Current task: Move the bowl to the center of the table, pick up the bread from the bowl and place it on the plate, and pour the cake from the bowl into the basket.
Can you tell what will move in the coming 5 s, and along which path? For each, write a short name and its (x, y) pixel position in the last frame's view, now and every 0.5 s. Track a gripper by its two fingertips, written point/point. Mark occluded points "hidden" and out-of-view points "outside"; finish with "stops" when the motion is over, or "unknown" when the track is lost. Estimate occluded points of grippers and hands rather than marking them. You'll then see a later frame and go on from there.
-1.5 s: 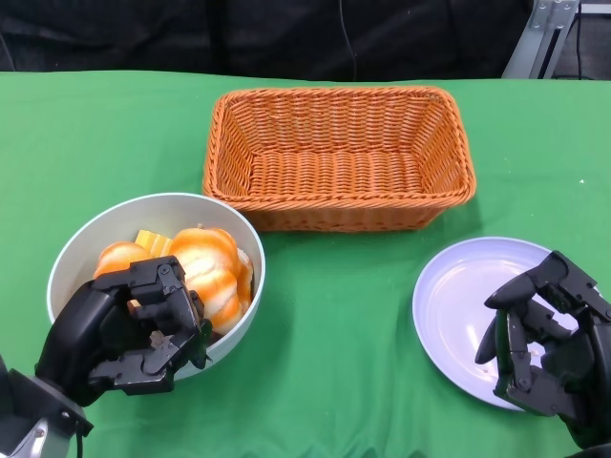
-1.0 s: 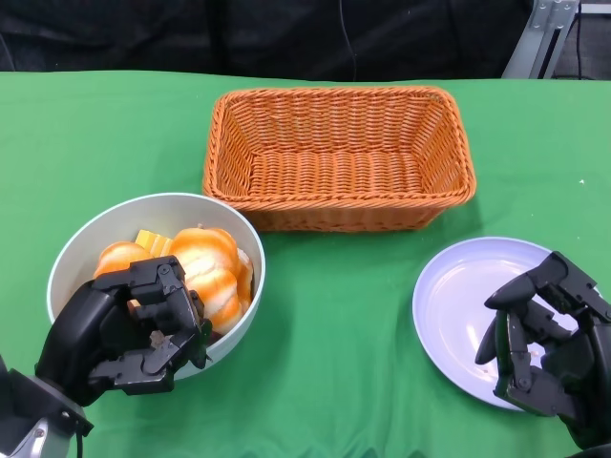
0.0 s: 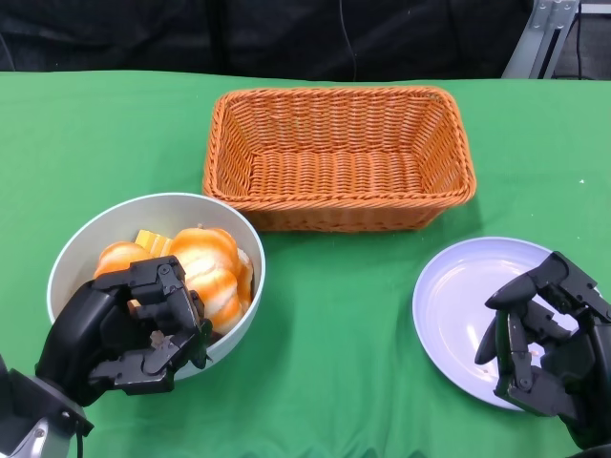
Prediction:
pale grey-green bowl: (156, 287) (156, 287) (156, 287) (156, 287) (156, 287) (159, 287) (170, 288) (195, 293) (228, 299) (281, 310) (316, 315)
orange-striped ring bread: (203, 282) (202, 286) (200, 291) (200, 293) (200, 293) (203, 293) (214, 295) (239, 299) (271, 304) (323, 314) (358, 317)
orange-striped ring bread: (123, 297) (122, 297) (122, 297) (121, 297) (121, 297) (124, 296) (135, 296) (161, 303) (194, 313) (245, 325) (278, 331)
yellow cake slice: (146, 260) (146, 260) (146, 260) (146, 260) (146, 260) (150, 259) (162, 260) (182, 267) (205, 275) (244, 285) (272, 291)
salmon-pink striped cake slice: hidden hidden hidden hidden hidden hidden hidden hidden (265, 287) (300, 294) (327, 300)
purple-pink cake slice: hidden hidden hidden (179, 313) (179, 313) (182, 312) (193, 314) (218, 320) (251, 326) (296, 336) (326, 341)
chocolate cake slice with cherry: (153, 333) (153, 333) (153, 333) (153, 333) (153, 333) (156, 332) (166, 334) (192, 340) (226, 346) (273, 358) (307, 363)
left gripper: (207, 324)/(201, 365) (169, 276)/(160, 271) (131, 228)/(119, 176) (106, 206)/(88, 127) (101, 223)/(72, 145) (100, 222)/(76, 159) (113, 219)/(93, 165) (142, 231)/(120, 181) (177, 252)/(152, 206) (219, 267)/(197, 219) (248, 272)/(230, 225)
right gripper: (502, 311)/(486, 304) (503, 313)/(487, 306) (503, 314)/(487, 307) (503, 316)/(489, 310) (503, 320)/(492, 314) (504, 323)/(494, 316) (504, 323)/(495, 317) (503, 323)/(493, 317) (501, 323)/(490, 317) stops

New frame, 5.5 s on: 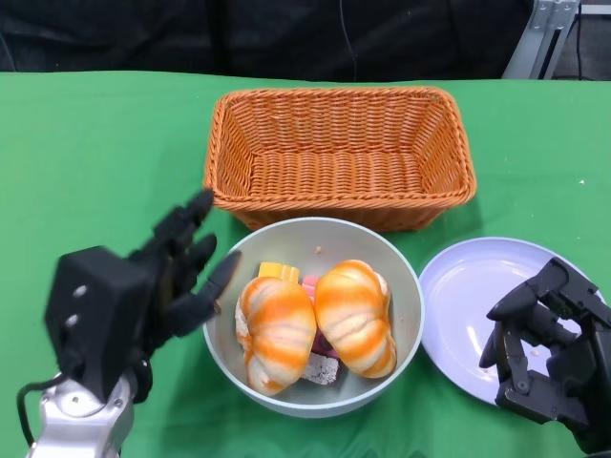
left gripper: (239, 253)/(211, 192) (170, 210)/(181, 193) (151, 213)/(169, 269) (159, 219)/(174, 276) (169, 221)/(183, 278) (176, 230)/(189, 282) (185, 233)/(196, 283) (193, 236)/(203, 284) (194, 240)/(200, 290) (196, 248)/(200, 298) (197, 250)/(202, 300)
right gripper: (500, 323)/(488, 317) (511, 324)/(501, 317) (507, 316)/(495, 297) (464, 294)/(441, 244) (416, 281)/(381, 183) (381, 301)/(335, 196) (372, 330)/(322, 235) (364, 358)/(309, 275) (369, 373)/(312, 290) (367, 383)/(311, 302) (358, 382)/(304, 301)

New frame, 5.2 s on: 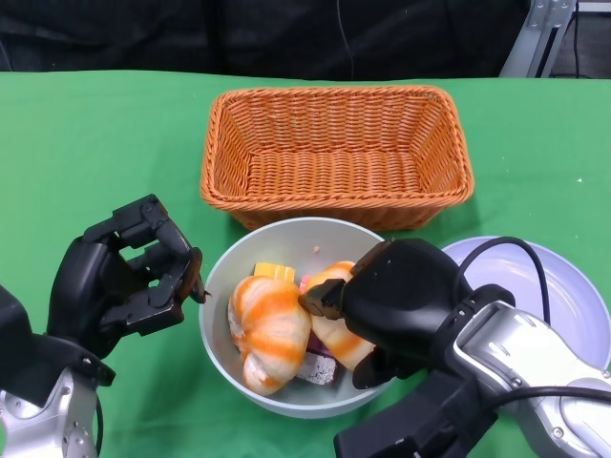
orange-striped ring bread: (348, 320) (343, 321) (340, 322) (337, 322) (336, 323) (331, 312) (328, 297) (321, 275) (338, 245) (405, 228) (475, 250)
orange-striped ring bread: (269, 334) (265, 333) (263, 333) (260, 335) stops
left gripper: (198, 251)/(202, 301) (198, 253)/(202, 303) (199, 252)/(204, 303) (201, 253)/(205, 304) (201, 260)/(205, 309) (204, 262)/(206, 311) (204, 262)/(205, 312) (201, 263)/(203, 312) (197, 262)/(200, 312) (191, 261)/(195, 310) (190, 262)/(192, 311)
right gripper: (355, 382)/(301, 301) (345, 384)/(293, 302) (340, 374)/(291, 303) (337, 361)/(286, 305) (329, 357)/(282, 307) (322, 342)/(283, 306) (318, 326)/(284, 295) (314, 304)/(281, 270) (330, 276)/(302, 239) (389, 258)/(369, 223) (453, 270)/(437, 238)

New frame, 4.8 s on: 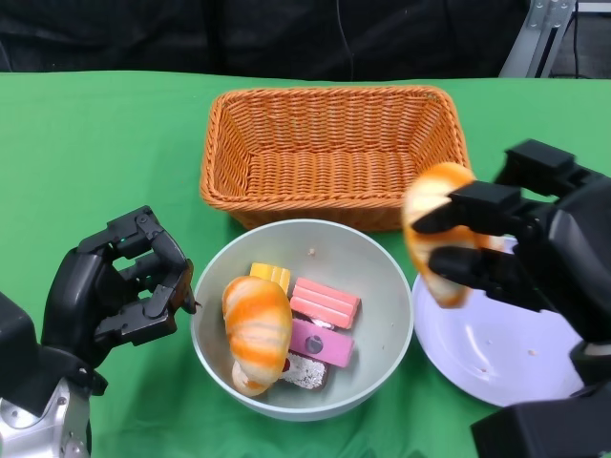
orange-striped ring bread: (452, 235) (511, 273) (517, 301) (519, 315) (519, 326) (520, 334) (521, 339) stops
left gripper: (189, 261)/(193, 311) (191, 263)/(191, 311) (191, 263)/(190, 311) (190, 263)/(189, 311) (189, 263)/(188, 310) (187, 264)/(188, 312) (187, 265)/(187, 314) (183, 263)/(184, 311) (177, 257)/(179, 303) (165, 248)/(170, 294) (144, 239)/(152, 283)
right gripper: (430, 260)/(413, 226) (488, 285)/(473, 256) (493, 308)/(478, 280) (493, 328)/(476, 288) (493, 346)/(472, 292) (477, 341)/(460, 275) (452, 321)/(442, 245) (416, 325)/(399, 248) (371, 344)/(338, 273) (332, 360)/(285, 294) (315, 351)/(264, 288)

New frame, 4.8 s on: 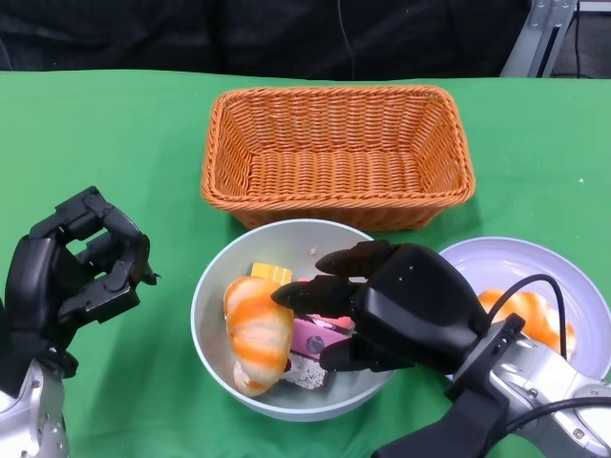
pale grey-green bowl: (303, 320) (303, 320) (302, 320) (296, 320) (283, 323) (275, 324) (278, 324) (287, 321) (296, 318) stops
orange-striped ring bread: (258, 334) (260, 334) (255, 337) (251, 342) (245, 352) (242, 359) (243, 356) (243, 346) (243, 336) (254, 304) (270, 273)
yellow cake slice: (266, 296) (266, 296) (266, 296) (261, 297) (246, 301) (234, 305) (241, 303) (249, 301) (258, 298) stops
salmon-pink striped cake slice: (326, 302) (326, 302) (325, 302) (319, 301) (304, 299) (292, 299) (298, 297) (307, 298) (316, 300) stops
purple-pink cake slice: (319, 343) (319, 343) (317, 343) (313, 341) (305, 339) (300, 339) (304, 339) (308, 339) stops
left gripper: (146, 238)/(154, 282) (141, 240)/(150, 284) (156, 242)/(137, 239) (150, 237)/(135, 239) (134, 226)/(131, 258) (139, 235)/(142, 233) (134, 239)/(149, 234) (134, 245)/(149, 238) (134, 250)/(149, 242) stops
right gripper: (321, 360)/(272, 297) (305, 339)/(252, 274) (286, 345)/(231, 281) (284, 359)/(222, 293) (283, 380)/(213, 314) (283, 382)/(209, 325) (280, 378)/(216, 328) (279, 369)/(219, 318) (278, 361)/(222, 308) (284, 332)/(237, 276) (298, 308)/(260, 246)

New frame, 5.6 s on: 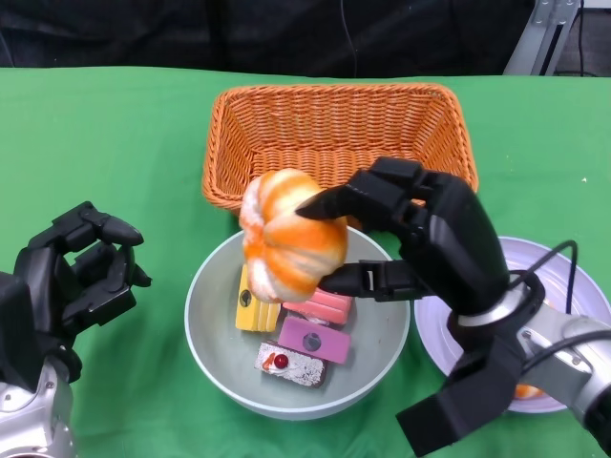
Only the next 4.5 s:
orange-striped ring bread: (521, 342) (521, 342) (520, 342) (519, 342) (512, 339) (501, 335) (494, 331) (464, 338) (447, 342) (451, 343)
orange-striped ring bread: (293, 236) (377, 232) (453, 248) (524, 274) (540, 285) (520, 287) (510, 287) (489, 300) (478, 306) (479, 302)
lavender plate: (513, 323) (513, 323) (513, 323) (513, 323) (513, 323) (513, 323) (510, 323) (483, 325) (467, 326) (466, 324)
left gripper: (127, 248)/(142, 240) (116, 244)/(131, 237) (109, 242)/(124, 234) (103, 242)/(118, 232) (103, 242)/(117, 232) (105, 242)/(119, 233) stops
right gripper: (320, 282)/(296, 211) (397, 282)/(383, 203) (467, 301)/(461, 224) (533, 329)/(531, 260) (553, 340)/(554, 275) (541, 340)/(545, 278) (535, 338)/(538, 276) (535, 340)/(527, 289) (533, 342)/(519, 295) (531, 345)/(522, 286)

